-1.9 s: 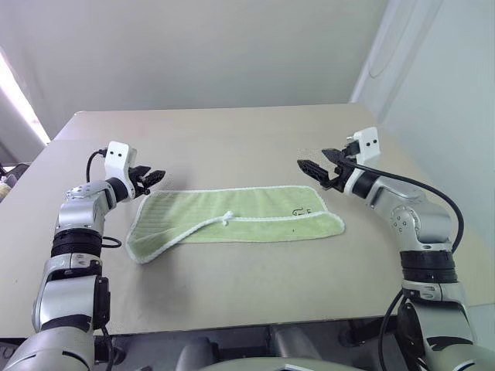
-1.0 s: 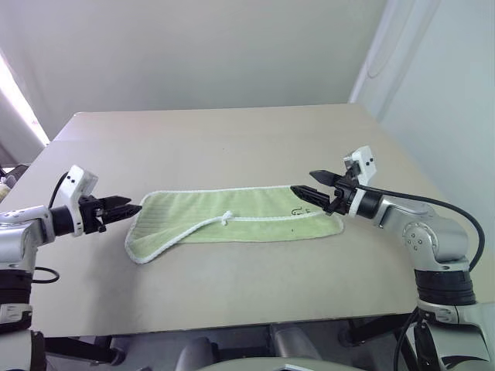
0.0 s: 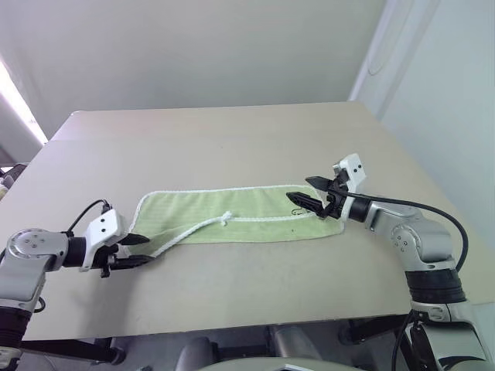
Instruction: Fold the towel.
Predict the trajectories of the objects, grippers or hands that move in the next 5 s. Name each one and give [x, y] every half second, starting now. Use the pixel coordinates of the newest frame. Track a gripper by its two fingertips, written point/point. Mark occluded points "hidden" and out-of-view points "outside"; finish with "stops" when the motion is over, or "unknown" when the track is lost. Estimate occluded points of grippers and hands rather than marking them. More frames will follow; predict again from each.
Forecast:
light green towel: [226, 218] [226, 218] [226, 217] [226, 217] [226, 216] [226, 216] [229, 194] [237, 151] [240, 167] [239, 200] [234, 222]
left gripper: [155, 258]/[150, 240] [155, 259]/[151, 245] [150, 255]/[147, 249] [144, 249]/[140, 244] [142, 246]/[139, 242] [142, 245]/[138, 240] [139, 179]/[135, 176] [145, 124]/[142, 121] [142, 149]/[139, 146] [133, 199]/[130, 195] [122, 220]/[119, 216]
right gripper: [286, 194]/[305, 179] [289, 193]/[309, 179] [297, 205]/[317, 193] [307, 215]/[327, 206] [310, 216]/[324, 209] [311, 216]/[318, 210] [321, 173]/[326, 170] [337, 107]/[342, 105] [337, 149]/[342, 146] [340, 198]/[346, 193] [342, 238]/[348, 233]

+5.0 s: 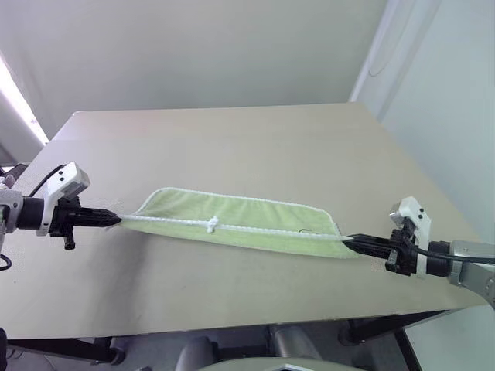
light green towel: [234, 223] [242, 221] [245, 219] [245, 217] [245, 216] [248, 217] [248, 217] [247, 217] [247, 217] [246, 217] [262, 215]
left gripper: [121, 220]/[118, 216] [149, 201]/[146, 197] [165, 192]/[162, 189] [171, 188]/[164, 184] [170, 182]/[148, 175] [175, 172]/[153, 162] [218, 198]/[205, 180] [229, 204]/[217, 185] [228, 205]/[216, 186] [227, 206]/[215, 186] [223, 203]/[211, 184]
right gripper: [342, 241]/[347, 236] [334, 220]/[340, 215] [332, 212]/[338, 209] [330, 208]/[340, 206] [328, 199]/[349, 195] [339, 205]/[348, 216] [324, 227]/[327, 242] [319, 229]/[326, 247] [325, 222]/[335, 244] [331, 215]/[344, 241] [340, 208]/[351, 223]

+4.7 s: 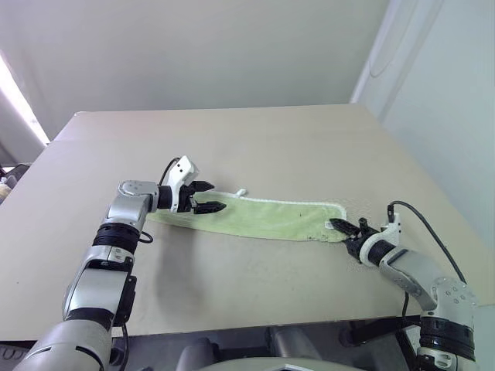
light green towel: [246, 217] [271, 214] [295, 210] [278, 213] stops
left gripper: [227, 206]/[215, 186] [221, 201]/[208, 183] [215, 197]/[202, 179] [215, 197]/[202, 180] [213, 200]/[200, 183] [213, 201]/[200, 184] [213, 200]/[199, 183] [212, 200]/[198, 183] [205, 197]/[195, 191] [213, 200]/[207, 204] [226, 209]/[220, 211]
right gripper: [329, 220]/[343, 240] [346, 202]/[355, 214] [362, 184]/[367, 189] [304, 208]/[309, 213] [299, 204]/[306, 209] [307, 180]/[318, 186] [300, 193]/[316, 195] [294, 207]/[314, 204] [301, 196]/[324, 192] [307, 184]/[332, 179] [309, 186]/[334, 180]

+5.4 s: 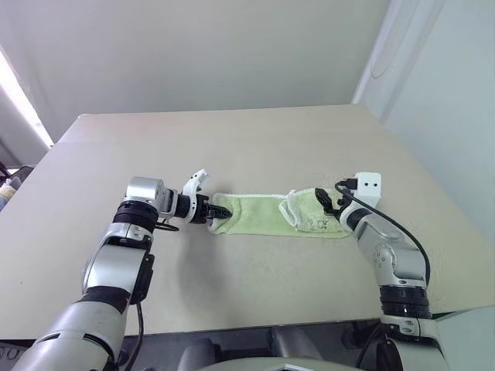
light green towel: [280, 214] [246, 208] [225, 206] [230, 206] [238, 206] [241, 206] [244, 206] [245, 206] [245, 206] [244, 208] [241, 210]
left gripper: [232, 215]/[227, 216] [193, 202]/[189, 204] [187, 197]/[183, 198] [220, 190]/[216, 191] [247, 197]/[244, 198] [260, 194]/[255, 193] [272, 191]/[266, 188] [264, 182]/[257, 175] [250, 186]/[241, 169] [240, 206]/[232, 184] [235, 220]/[228, 198]
right gripper: [316, 189]/[341, 182] [294, 202]/[315, 193] [283, 214]/[303, 203] [282, 220]/[300, 208] [284, 223]/[303, 212] [286, 222]/[306, 211] [289, 220]/[310, 210] [275, 212]/[296, 202] [252, 201]/[274, 191] [241, 202]/[262, 192] [239, 213]/[260, 201]

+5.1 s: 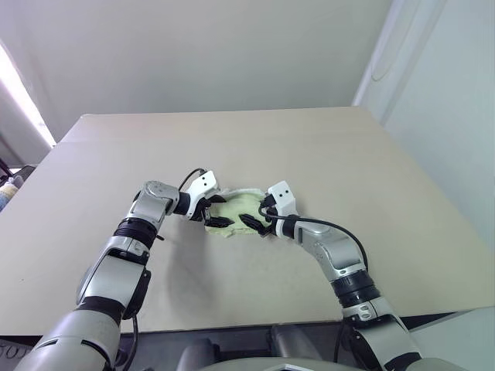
light green towel: [241, 211] [238, 211] [236, 210] [235, 210] [235, 210] [232, 210] [229, 208] [226, 206] [232, 201] [267, 175] [343, 159]
left gripper: [234, 223]/[227, 201] [230, 215]/[222, 194] [225, 206]/[217, 185] [222, 201]/[214, 180] [224, 203]/[216, 182] [223, 205]/[214, 184] [212, 213]/[203, 194] [203, 220]/[194, 201] [204, 220]/[195, 201] [206, 220]/[196, 202] [209, 219]/[198, 202]
right gripper: [239, 215]/[260, 202] [242, 216]/[261, 214] [246, 217]/[262, 227] [246, 214]/[259, 234] [240, 212]/[252, 235] [236, 211]/[248, 234] [230, 204]/[245, 227] [228, 202]/[242, 221] [241, 207]/[245, 212] [274, 177]/[278, 183] [346, 165]/[348, 171]

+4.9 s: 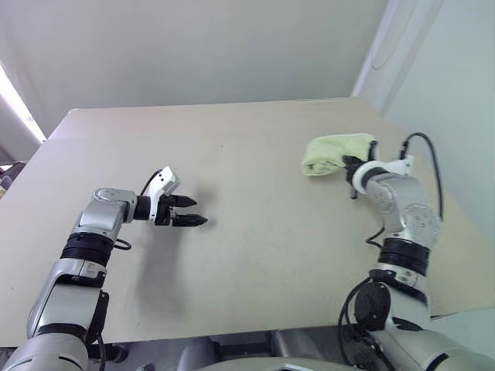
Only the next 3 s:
light green towel: [338, 154] [364, 181] [367, 182] [368, 183] [360, 181] [362, 182] [364, 182]
left gripper: [208, 220]/[198, 203] [210, 215]/[200, 198] [209, 216]/[199, 198] [209, 216]/[199, 199] [214, 212]/[202, 195] [214, 199]/[198, 184] [205, 193]/[189, 179]
right gripper: [342, 157]/[344, 164] [365, 196]/[364, 201] [372, 190]/[370, 204] [378, 184]/[382, 201] [354, 160]/[379, 168] [346, 166]/[369, 168] [356, 153]/[380, 152]

